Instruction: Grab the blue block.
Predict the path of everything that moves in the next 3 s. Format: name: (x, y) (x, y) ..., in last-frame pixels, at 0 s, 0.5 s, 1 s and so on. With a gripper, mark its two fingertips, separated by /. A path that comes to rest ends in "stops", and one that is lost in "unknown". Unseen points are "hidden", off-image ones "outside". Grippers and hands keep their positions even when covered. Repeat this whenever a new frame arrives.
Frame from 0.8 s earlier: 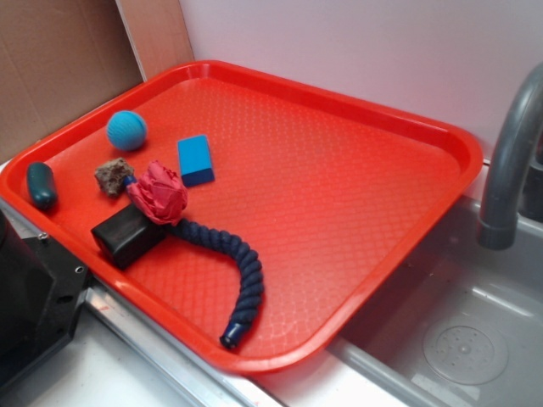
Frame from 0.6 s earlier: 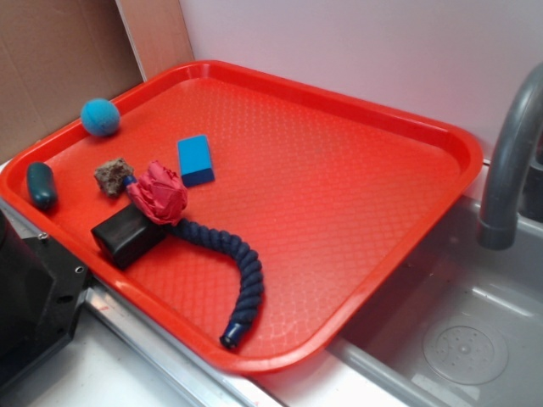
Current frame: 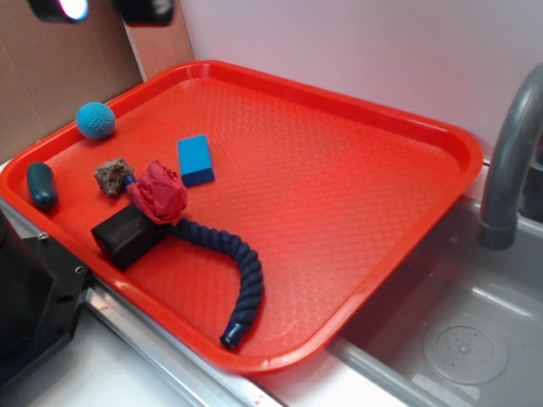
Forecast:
blue block: (195, 160) (195, 160) (195, 160) (202, 161) (199, 151) (177, 107) (174, 41)
robot's right gripper: (85, 25)/(154, 27) (154, 107)/(219, 103) (155, 107)/(220, 103) (176, 163)/(235, 162) (194, 164)/(240, 164) (184, 101)/(226, 114) (166, 10)/(217, 19)

